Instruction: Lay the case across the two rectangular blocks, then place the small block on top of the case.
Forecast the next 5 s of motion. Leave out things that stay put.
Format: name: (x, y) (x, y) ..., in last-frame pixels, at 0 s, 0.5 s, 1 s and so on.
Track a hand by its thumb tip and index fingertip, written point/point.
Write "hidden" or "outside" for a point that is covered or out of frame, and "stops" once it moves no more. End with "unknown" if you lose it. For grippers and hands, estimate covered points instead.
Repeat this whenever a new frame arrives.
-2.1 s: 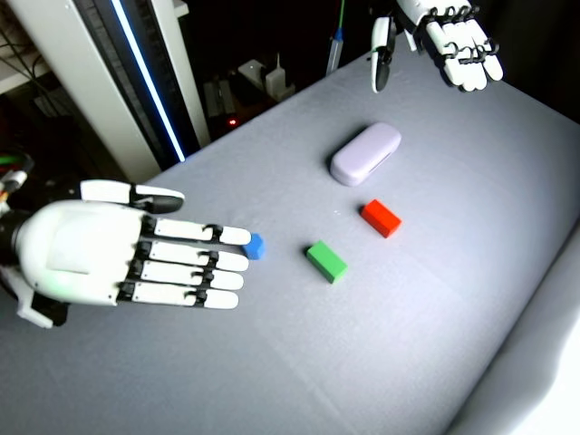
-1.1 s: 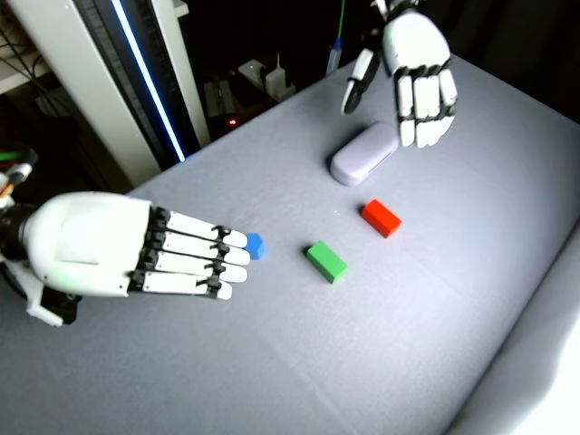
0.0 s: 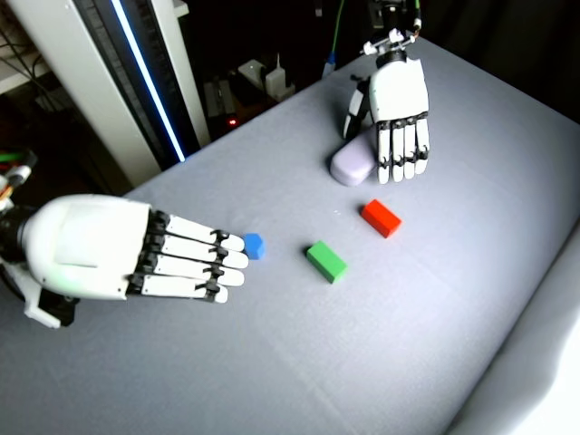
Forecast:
lavender case: (365, 154) (364, 155) (369, 147) (379, 151) (377, 175) (358, 205) (349, 223) (349, 228) (352, 225) (357, 223) (359, 225)
left robot hand: (175, 232)/(242, 244) (175, 232)/(242, 244) (175, 232)/(242, 244) (177, 234)/(246, 245) (183, 234)/(254, 244) (189, 233)/(261, 242) (190, 234)/(261, 243) (190, 234)/(262, 242) (190, 234)/(262, 244) stops
right robot hand: (348, 139)/(383, 181) (355, 140)/(386, 176) (358, 135)/(390, 169) (364, 139)/(403, 178) (367, 160)/(408, 206) (352, 188)/(386, 239) (344, 203)/(374, 254) (342, 207)/(371, 258) (345, 205)/(374, 255) (349, 203)/(379, 251) (351, 205)/(381, 254)

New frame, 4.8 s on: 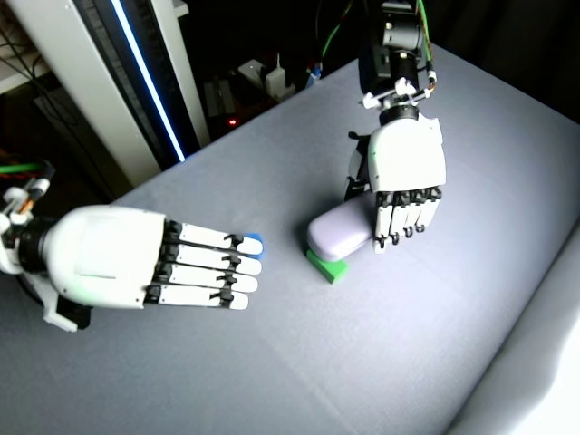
left robot hand: (190, 237)/(260, 247) (189, 237)/(259, 247) (190, 236)/(260, 248) (190, 236)/(261, 246) (190, 236)/(260, 247) (189, 237)/(259, 247) (190, 233)/(259, 244) (200, 229)/(260, 234) (225, 231)/(279, 225) (236, 239)/(289, 236) (237, 242)/(281, 240)
right robot hand: (350, 203)/(380, 251) (352, 208)/(383, 257) (352, 208)/(384, 259) (351, 208)/(384, 261) (350, 207)/(380, 266) (349, 206)/(376, 270) (351, 168)/(394, 212) (364, 116)/(440, 116) (359, 91)/(445, 72) (365, 90)/(456, 68) (365, 91)/(455, 70)

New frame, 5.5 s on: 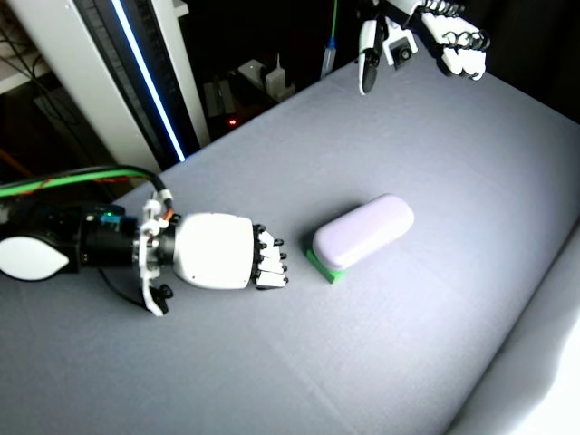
left robot hand: (238, 245)/(273, 245) (241, 245)/(268, 245) (243, 244)/(265, 244) (281, 226)/(305, 222) (322, 210)/(348, 206) (343, 209)/(369, 206) (355, 215)/(380, 212) (355, 217)/(379, 214) stops
right robot hand: (364, 92)/(455, 73) (363, 93)/(453, 75) (363, 94)/(453, 76) (365, 95)/(452, 79) (362, 95)/(449, 82) (360, 96)/(446, 86) (357, 98)/(443, 89) stops

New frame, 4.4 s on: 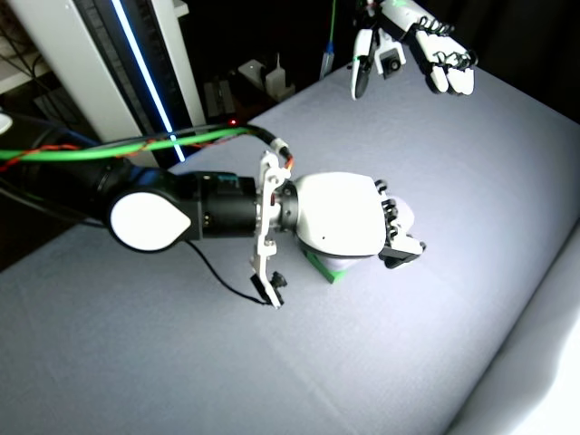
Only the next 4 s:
left robot hand: (353, 219)/(377, 217) (353, 220)/(377, 218) (352, 224)/(376, 223) (350, 228)/(374, 227) (347, 229)/(380, 228) (343, 229)/(389, 229) (337, 221)/(389, 218) (330, 213)/(390, 208) (324, 205)/(391, 197)

